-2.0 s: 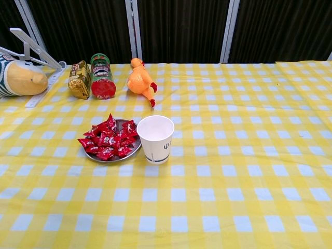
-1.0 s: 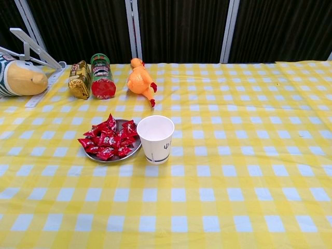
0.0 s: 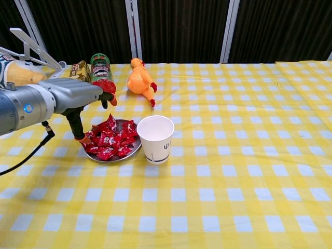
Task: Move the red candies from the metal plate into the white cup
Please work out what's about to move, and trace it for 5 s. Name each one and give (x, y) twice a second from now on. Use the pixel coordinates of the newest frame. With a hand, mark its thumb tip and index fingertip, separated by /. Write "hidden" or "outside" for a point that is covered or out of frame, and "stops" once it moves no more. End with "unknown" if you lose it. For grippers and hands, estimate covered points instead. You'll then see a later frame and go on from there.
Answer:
red wrapped candy: (111, 123) (112, 123) (112, 129) (110, 132) (109, 128) (110, 107) (128, 89) (152, 105) (151, 118) (155, 143) (155, 143)
red wrapped candy: (116, 141) (116, 141) (116, 141) (117, 139) (116, 133) (117, 116) (136, 99) (160, 115) (158, 128) (161, 140) (161, 140)
red wrapped candy: (92, 133) (92, 133) (92, 133) (88, 132) (85, 130) stops
red wrapped candy: (106, 141) (106, 141) (107, 143) (109, 145) stops
left robot hand: (92, 143)/(115, 105) (99, 150)/(119, 121) (101, 152)/(118, 128) (103, 147)/(116, 130) (105, 138)/(114, 125) (109, 119)/(115, 108) (128, 102)/(135, 90) (152, 118)/(158, 106) (151, 130)/(156, 119) (155, 127)/(162, 110) (127, 111)/(142, 84)

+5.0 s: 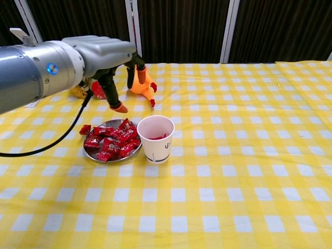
red wrapped candy: (123, 135) (123, 135) (122, 136) (119, 136) (116, 136) (114, 111) (138, 95) (168, 111) (171, 114) (162, 120) (163, 126)
red wrapped candy: (111, 146) (111, 146) (111, 144) (110, 141) (108, 139) (103, 112) (126, 97) (156, 115) (158, 130) (151, 135) (150, 135)
red wrapped candy: (105, 156) (105, 155) (108, 153) (112, 150) (111, 147) (109, 122) (133, 106) (163, 123) (166, 128) (161, 134) (158, 133)
red wrapped candy: (125, 150) (125, 150) (124, 151) (121, 153) (121, 153) (119, 154) stops
left robot hand: (127, 111)/(142, 84) (105, 141)/(123, 115) (110, 157)/(129, 132) (109, 158)/(124, 135) (107, 155)/(119, 136) (105, 128)/(117, 112) (131, 113)/(140, 96) (158, 130)/(169, 112) (159, 132)/(171, 112) (161, 129)/(171, 113) (147, 128)/(159, 111)

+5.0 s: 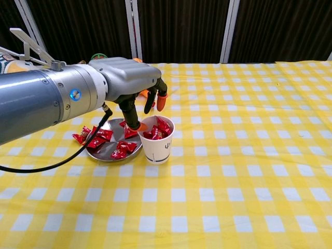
red wrapped candy: (119, 154) (119, 154) (119, 154) (119, 154) (119, 153) (121, 152) (122, 151) (118, 140) (135, 106) (154, 124) (159, 132)
red wrapped candy: (127, 147) (127, 147) (127, 147) (127, 147) (128, 144) (127, 143) (124, 146) (120, 134) (137, 99) (156, 116) (160, 123)
left robot hand: (147, 128)/(159, 111) (123, 120)/(140, 94) (109, 135)/(128, 109) (110, 153)/(127, 130) (113, 158)/(128, 135) (116, 156)/(128, 138) (116, 151)/(125, 142) (113, 139)/(120, 131) (128, 105)/(137, 95) (147, 123)/(155, 112) (152, 129)/(159, 116)

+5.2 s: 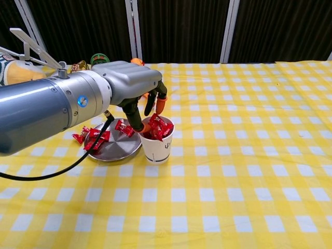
red wrapped candy: (82, 135) (82, 135) (82, 135) (82, 135) (82, 135) (81, 136) (78, 128) (102, 102) (142, 114) (157, 123) (155, 122)
red wrapped candy: (93, 145) (93, 145) (93, 145) (93, 145) (93, 145) (93, 145) (96, 146) (99, 148) stops
red wrapped candy: (158, 122) (158, 127) (158, 127) (158, 127) (158, 127) (158, 127) (158, 127) (158, 127) (161, 129) (159, 130) (157, 130)
left robot hand: (150, 128)/(158, 114) (140, 115)/(150, 98) (97, 108)/(109, 84) (70, 129)/(80, 109) (76, 139)/(84, 123) (81, 143)/(86, 131) (78, 133)/(82, 125) (101, 108)/(106, 99) (140, 121)/(146, 111) (155, 127)/(165, 109) (140, 107)/(155, 77)

